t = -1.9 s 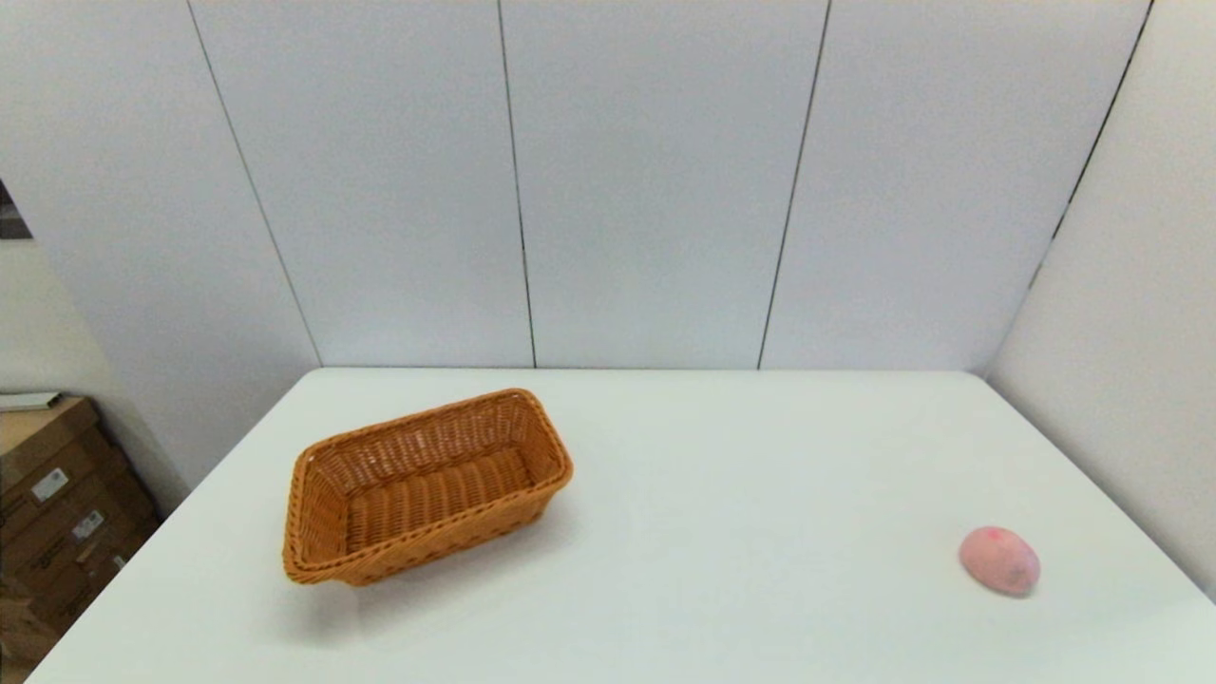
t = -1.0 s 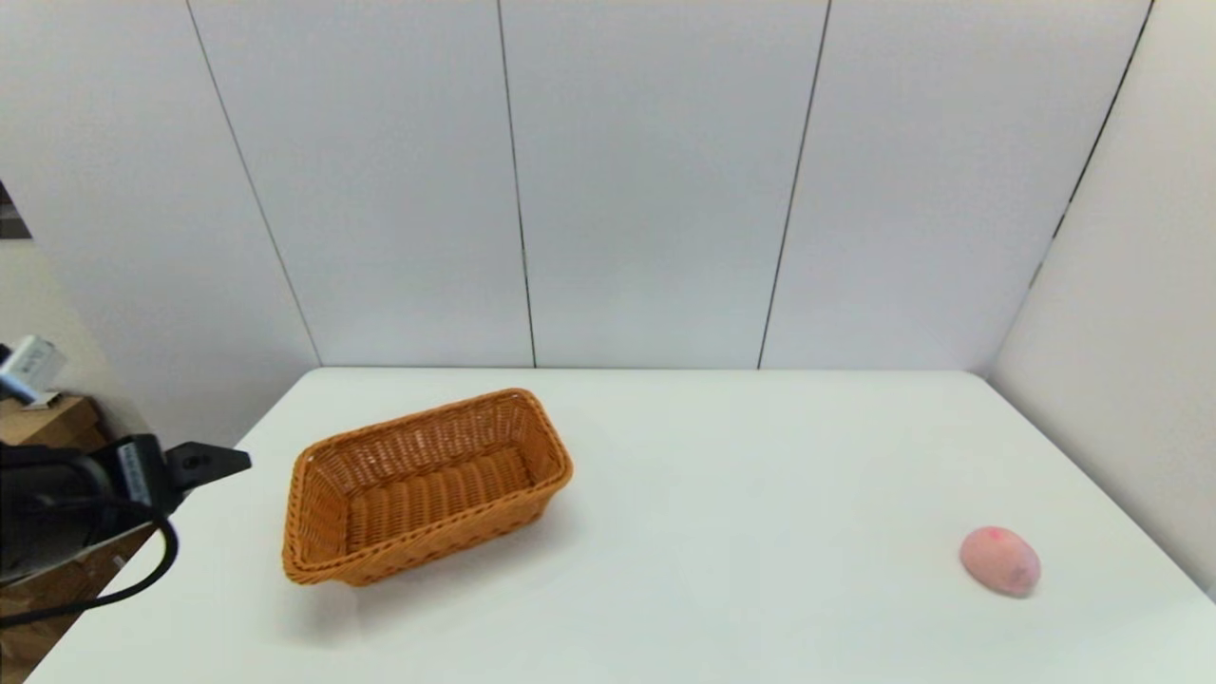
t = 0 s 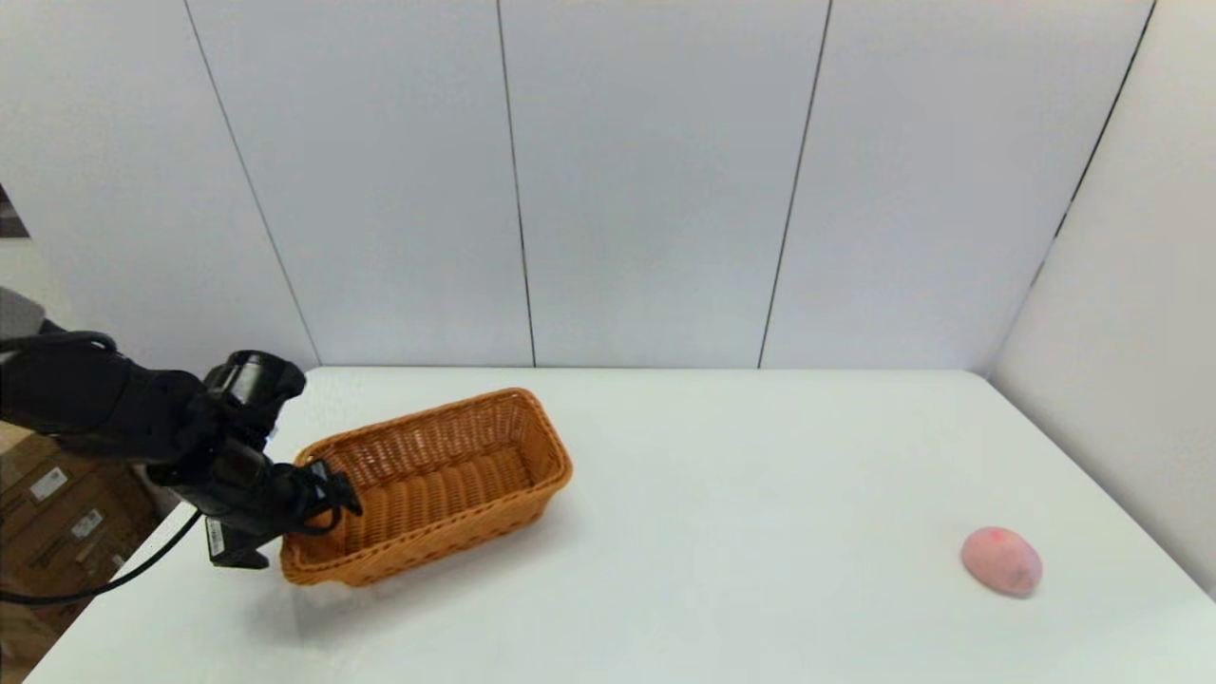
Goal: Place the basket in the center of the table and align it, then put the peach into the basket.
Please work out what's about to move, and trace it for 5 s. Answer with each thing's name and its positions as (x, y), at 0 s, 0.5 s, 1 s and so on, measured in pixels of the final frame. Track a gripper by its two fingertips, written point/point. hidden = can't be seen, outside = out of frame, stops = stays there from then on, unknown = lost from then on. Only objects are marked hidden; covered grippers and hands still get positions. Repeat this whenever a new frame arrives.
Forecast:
brown wicker basket: (428, 488) (428, 488) (429, 477) (464, 467) (568, 470) (650, 519) (675, 545) stops
left gripper: (363, 513)/(270, 564) (336, 526)/(297, 550) (336, 523)/(306, 534) (370, 504)/(338, 515) (462, 491)/(432, 504) (535, 523)/(508, 534) (570, 543)/(516, 556) (529, 487)/(445, 505) outside outside outside

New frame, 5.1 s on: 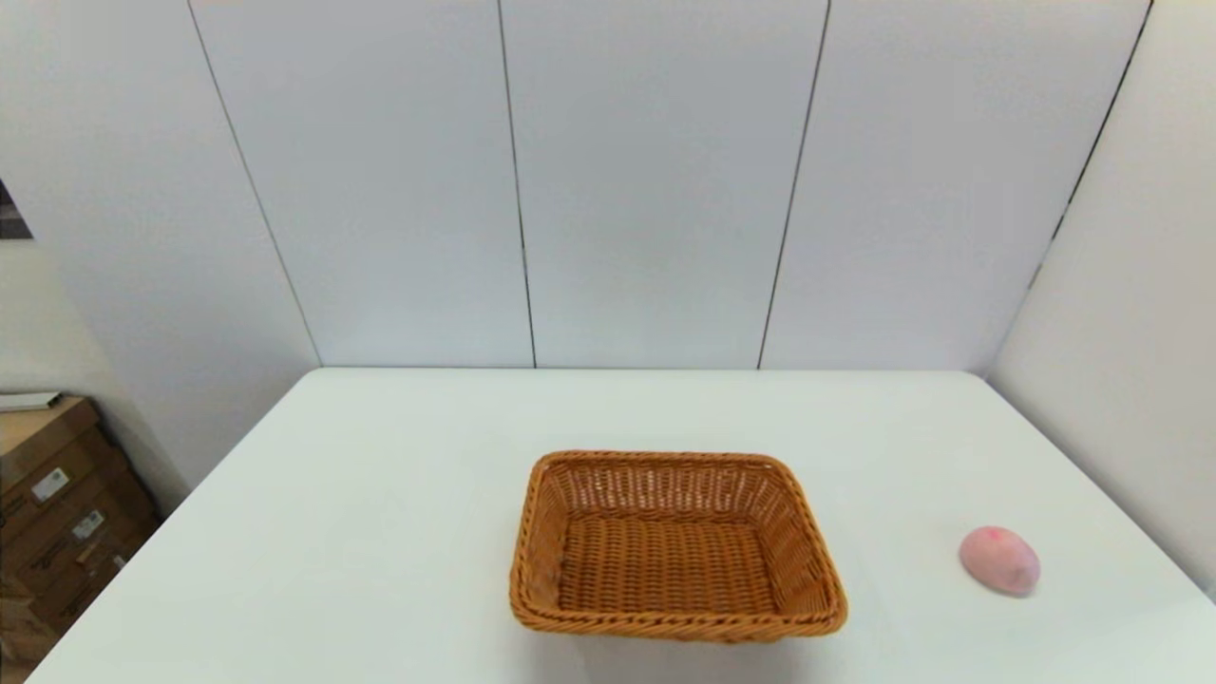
pink peach: (999, 560) (999, 560) (999, 560) (999, 560) (999, 560) (999, 560) (999, 560) (997, 555) (991, 540) (941, 493) (841, 514)
right gripper: outside outside outside outside outside (997, 469)/(1039, 458) (985, 511)/(1043, 513) (973, 548)/(1040, 561) (975, 532)/(1019, 540) (937, 490)/(965, 475) (840, 496)/(875, 481)

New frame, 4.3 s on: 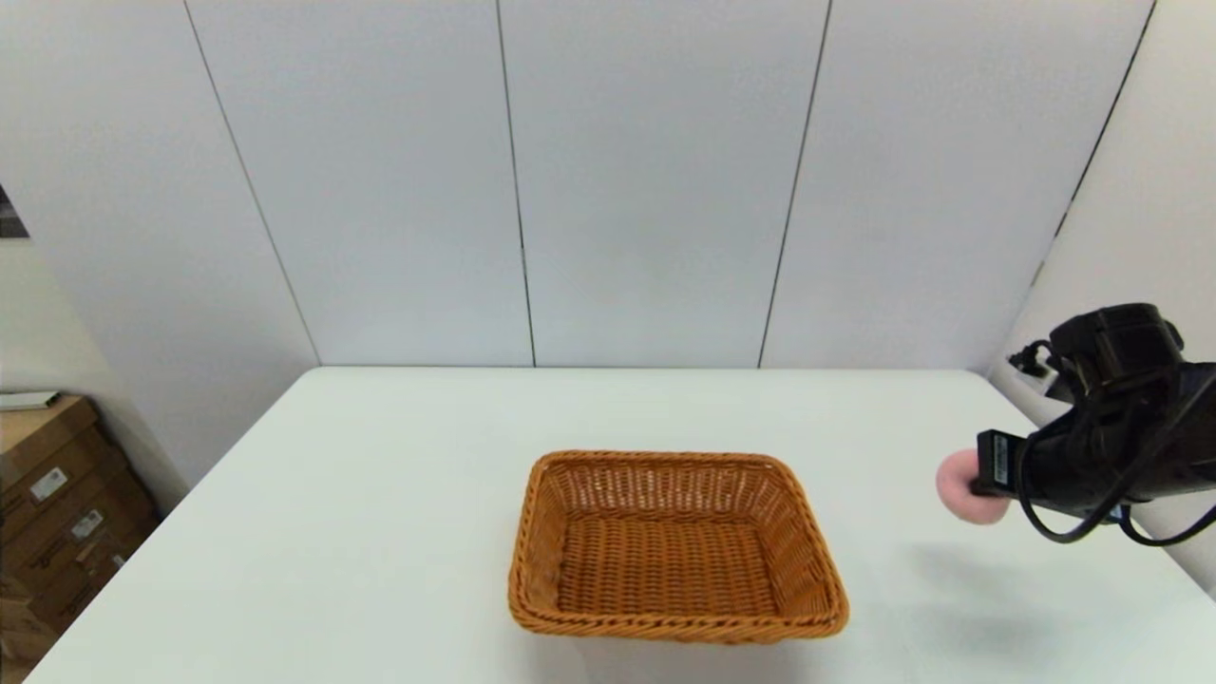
pink peach: (975, 486) (874, 507) (774, 528) (691, 548) (701, 556) stops
right gripper: (969, 488)/(996, 473) (872, 494)/(905, 479) (775, 501)/(815, 485) (711, 496)/(752, 480) (872, 439)/(894, 427) (977, 424)/(988, 415) (1096, 500)/(1101, 491) outside outside outside outside

